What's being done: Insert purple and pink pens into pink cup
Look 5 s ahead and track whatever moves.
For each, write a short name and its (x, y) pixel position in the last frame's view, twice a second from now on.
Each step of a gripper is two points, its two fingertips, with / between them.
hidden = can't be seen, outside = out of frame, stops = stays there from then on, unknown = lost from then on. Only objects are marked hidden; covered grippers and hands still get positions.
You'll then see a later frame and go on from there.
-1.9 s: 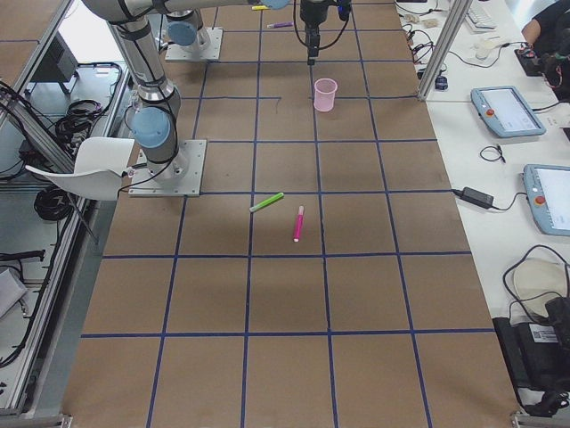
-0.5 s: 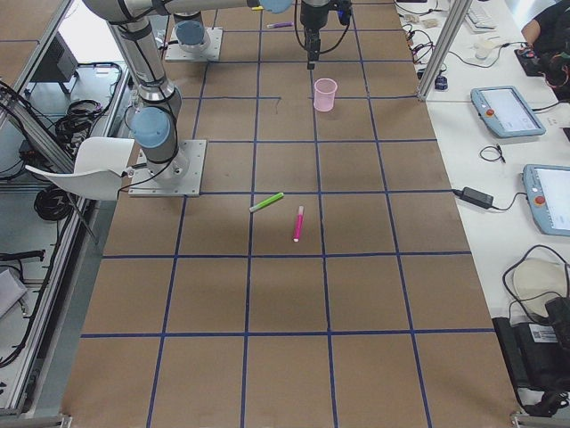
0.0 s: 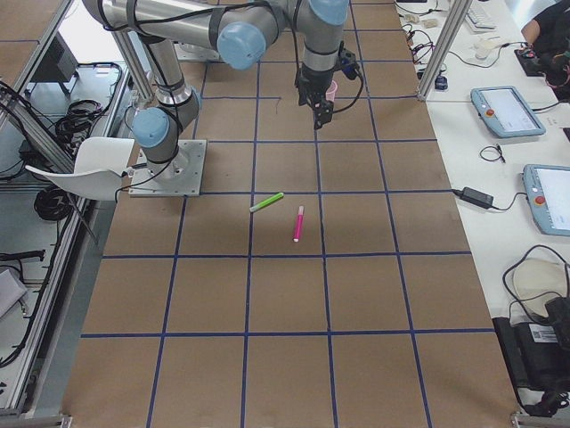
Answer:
robot's left gripper: outside/(302, 7) (291, 7)/(298, 16) (286, 10)/(293, 20) (285, 13)/(291, 22) (286, 17)/(290, 25) (286, 19)/(289, 24) (287, 20)/(289, 24) (287, 21)/(288, 22) (290, 20)/(291, 22) (292, 18)/(293, 20) (294, 14)/(295, 16)
robot's right gripper: (305, 102)/(319, 124) (277, 172)/(300, 191) (274, 214)/(302, 222) (285, 223)/(312, 226) (285, 229)/(312, 231) (286, 234)/(311, 235) (287, 232)/(310, 233) (291, 231)/(306, 232) (293, 231)/(303, 231) stops

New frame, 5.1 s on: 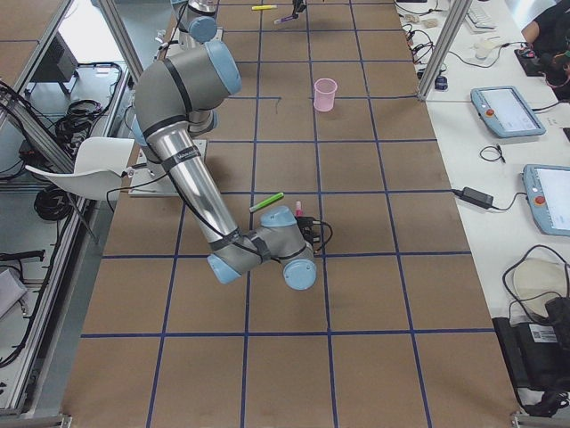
pink pen: (298, 218) (309, 164) (320, 112) (327, 78) (327, 68) (326, 73) (325, 80) (324, 88) stops
robot's left gripper: (294, 14)/(295, 16) (295, 13)/(296, 15) (297, 11)/(298, 12) (304, 0)/(305, 2) outside outside outside outside (332, 7)/(333, 9) (341, 26)/(341, 28) (342, 42)/(343, 44)
robot's right gripper: (296, 227)/(301, 227) (308, 182)/(314, 182) (319, 111)/(324, 112) (325, 76)/(329, 77) (322, 69)/(326, 70) (322, 76)/(327, 76) (319, 79)/(328, 81) (320, 75)/(332, 77) (334, 69)/(349, 73) (322, 72)/(330, 82) (318, 56)/(319, 67)

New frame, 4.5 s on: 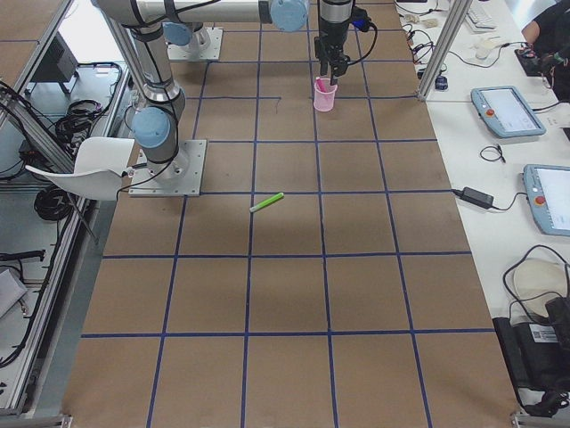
purple pen: hidden hidden hidden (339, 63) (338, 68) (337, 72) (334, 78) (330, 87) (327, 93) stops
robot's left gripper: (341, 27)/(341, 29) (342, 42)/(343, 45) (346, 49)/(346, 52) (349, 54)/(349, 57) (347, 61)/(347, 63) (345, 64)/(345, 67) (343, 66)/(343, 69) (342, 65)/(342, 72) (343, 53)/(344, 65) (334, 17)/(336, 29) outside
robot's right gripper: (322, 72)/(329, 82) (318, 56)/(319, 67) stops

